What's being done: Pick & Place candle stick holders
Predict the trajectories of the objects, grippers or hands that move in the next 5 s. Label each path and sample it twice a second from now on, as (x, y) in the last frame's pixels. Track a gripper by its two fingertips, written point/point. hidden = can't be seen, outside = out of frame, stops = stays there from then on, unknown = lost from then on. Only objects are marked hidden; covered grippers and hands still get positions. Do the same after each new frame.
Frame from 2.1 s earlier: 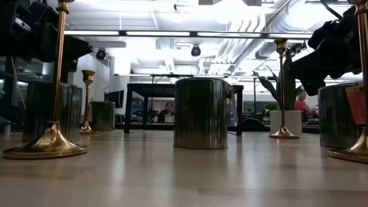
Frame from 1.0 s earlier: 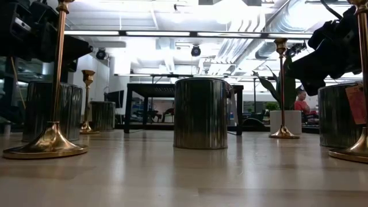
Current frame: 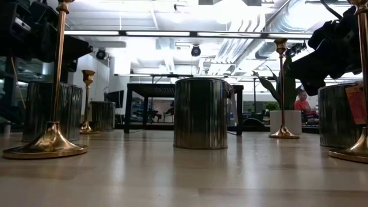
robot's right gripper: (288, 68)/(284, 73) (288, 68)/(284, 73) (288, 68)/(284, 73) (288, 68)/(284, 73) (290, 65)/(287, 73) (286, 57)/(285, 63) (290, 70)/(291, 74) (280, 70)/(283, 74) (271, 61)/(275, 67) (272, 62)/(275, 66) (274, 65)/(276, 67)

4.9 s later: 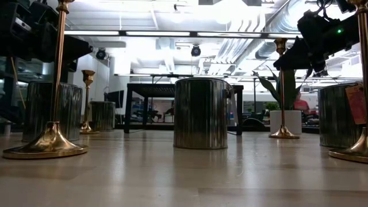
tall brass candlestick holder: (283, 89) (283, 89) (282, 88) (270, 68) (254, 43) (240, 37) (226, 45) (217, 53) (215, 57) stops
robot's right gripper: (274, 65)/(276, 67) (274, 66)/(275, 66) (274, 66)/(275, 66) (273, 43)/(274, 43) (249, 13)/(249, 13) (233, 12)/(233, 12) (223, 24)/(223, 24) (213, 36)/(214, 36) (214, 42)/(214, 43) (215, 45)/(216, 46) (216, 45)/(216, 46)

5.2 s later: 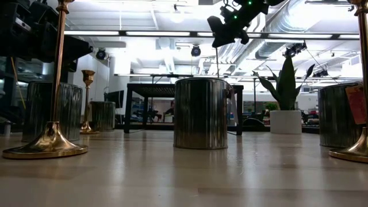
robot's right gripper: (215, 45)/(215, 45) (213, 46)/(214, 46) (212, 48)/(213, 48) (212, 48)/(213, 49) (213, 49)/(215, 49) (212, 49)/(216, 50) (213, 51)/(217, 53) (217, 50)/(222, 51) (225, 46)/(232, 50) (244, 39)/(250, 46) (285, 30)/(283, 43)

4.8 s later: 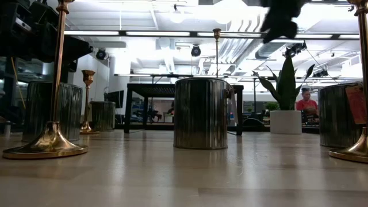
brass candlestick holder: (364, 77) (364, 77) (364, 77) (364, 77) (364, 77) (364, 77) (366, 77) (352, 68) (295, 37) (257, 28) (233, 34)
robot's right gripper: (262, 32)/(263, 42) (326, 22)/(317, 41) outside outside/(335, 53) (362, 8)/(325, 29) (366, 29)/(339, 41) (361, 32)/(347, 38) (347, 33)/(344, 35) (277, 3)/(276, 4) (246, 1)/(246, 1) (230, 23)/(231, 23)

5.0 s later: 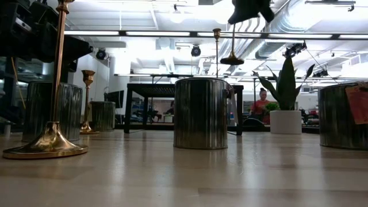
brass candlestick holder: (233, 34) (219, 52) (220, 58) stops
robot's right gripper: (230, 23)/(231, 23) (216, 47)/(216, 47) (217, 52)/(218, 53) (218, 53)/(218, 53) (218, 54)/(219, 54) (220, 55)/(220, 55) (218, 56)/(219, 57) (219, 57)/(219, 57) (218, 57)/(220, 57) (216, 56)/(221, 58) (215, 53)/(222, 56)

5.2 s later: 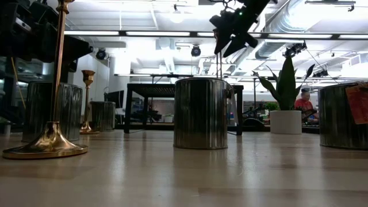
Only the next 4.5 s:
ribbed metal can with red tag: (355, 116) (355, 116) (355, 116) (355, 116) (355, 116) (355, 116) (355, 116) (358, 116) (364, 117) (367, 117)
robot's right gripper: (217, 53)/(225, 56) (231, 51)/(238, 55) (248, 39)/(248, 43) (270, 43)/(270, 49) (306, 53)/(311, 62) (339, 62)/(350, 69) (358, 83)/outside (358, 93)/outside outside (367, 96)/outside

